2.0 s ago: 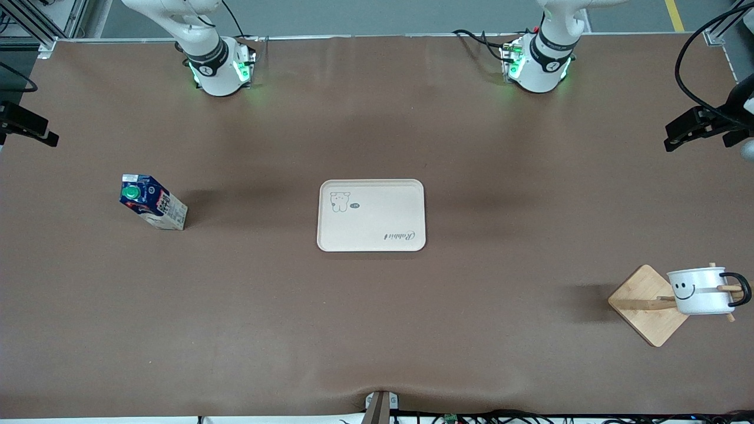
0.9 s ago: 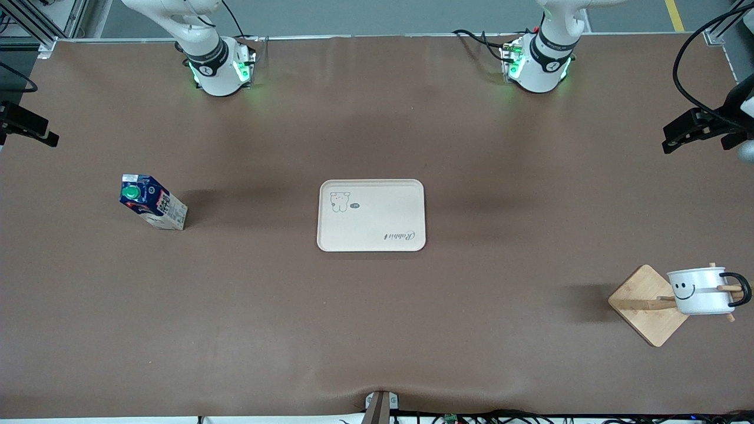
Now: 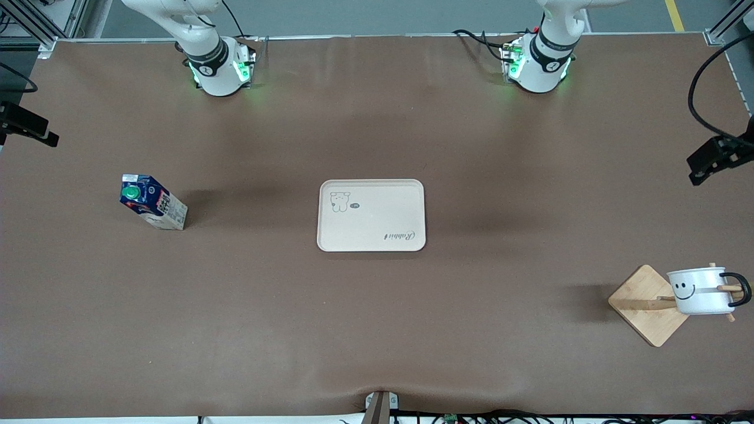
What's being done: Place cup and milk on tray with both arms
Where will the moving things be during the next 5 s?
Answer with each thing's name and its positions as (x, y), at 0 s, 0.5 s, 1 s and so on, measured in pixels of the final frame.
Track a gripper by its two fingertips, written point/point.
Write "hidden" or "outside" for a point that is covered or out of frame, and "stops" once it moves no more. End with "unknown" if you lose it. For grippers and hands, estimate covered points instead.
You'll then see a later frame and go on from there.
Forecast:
blue and white milk carton: (153, 203) (153, 203) (153, 203) (153, 203) (153, 203) (153, 203) (153, 203) (153, 203) (153, 203) (153, 203) (168, 195)
robot's left gripper: (694, 182)/outside (680, 217)/(731, 203) (686, 230)/(736, 214) (688, 235)/(741, 221) (674, 254)/(718, 238) (669, 273)/(700, 251) (671, 280)/(698, 259) (663, 281)/(688, 260) (667, 286)/(691, 266) (668, 291)/(688, 275) (669, 289)/(676, 284)
robot's right gripper: (6, 140)/(55, 142) (5, 140)/(55, 142) (6, 140)/(55, 142) (6, 141)/(55, 142) (27, 159)/(72, 161) (48, 175)/(90, 178) (85, 200)/(123, 203) (102, 198)/(138, 200) (113, 194)/(149, 196) (118, 192)/(153, 193) (126, 188)/(152, 189)

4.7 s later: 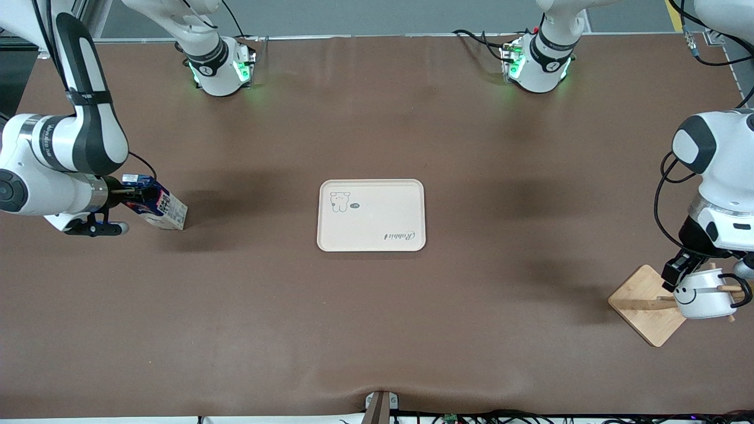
blue and white milk carton: (153, 203) (178, 190) (250, 183) (320, 189) (337, 196) stops
white smiley mug: (708, 294) (708, 296) (708, 298) (704, 301) (690, 297) (667, 282) (620, 259) (568, 238) (536, 229) (519, 226) (500, 219)
robot's left gripper: (669, 291)/(682, 280) (669, 289)/(676, 284) (672, 287)/(674, 286) (666, 289)/(669, 288) (656, 286)/(658, 285) (632, 265)/(635, 264) (598, 240)/(601, 240) (535, 215)/(538, 215) (509, 200)/(511, 200) (498, 203)/(501, 202) (480, 198)/(482, 197)
robot's right gripper: (122, 191)/(156, 192) (132, 178)/(157, 178) (234, 164)/(260, 162) (319, 182)/(344, 182) (324, 187)/(348, 188) (323, 190)/(347, 189) (319, 194)/(354, 194) (301, 198)/(338, 198) (193, 194)/(235, 202) (56, 160)/(103, 174) (18, 134)/(68, 138)

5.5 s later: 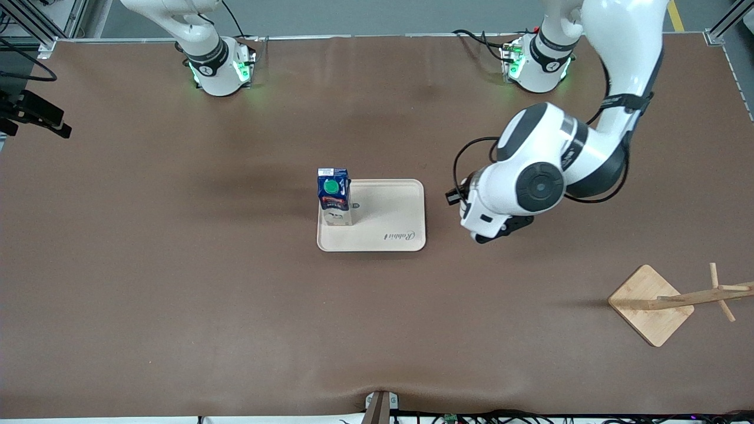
white smiley mug: (481, 211) (457, 195) (446, 190) (435, 185) (417, 188) (408, 193) stops
robot's left gripper: (458, 189)/(461, 188) (438, 188)/(441, 187) (429, 186)/(431, 184) (414, 179)/(416, 177) (399, 188)/(401, 186) (388, 201)/(389, 199) (387, 200)/(388, 198) (382, 207)/(391, 196) (393, 223)/(416, 197) (474, 228)/(501, 202) (551, 230)/(583, 207)

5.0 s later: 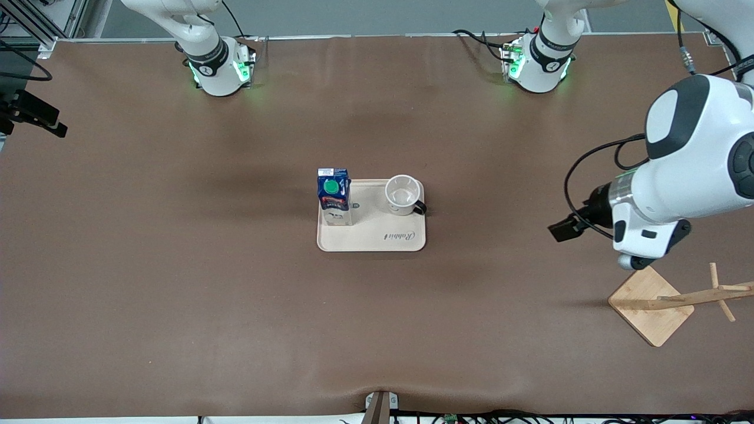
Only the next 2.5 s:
robot's left gripper: (552, 230)/(583, 207) (604, 212)/(650, 197) (662, 165)/(718, 156) (646, 130)/(697, 124) (634, 129)/(684, 123) (628, 129)/(678, 124)

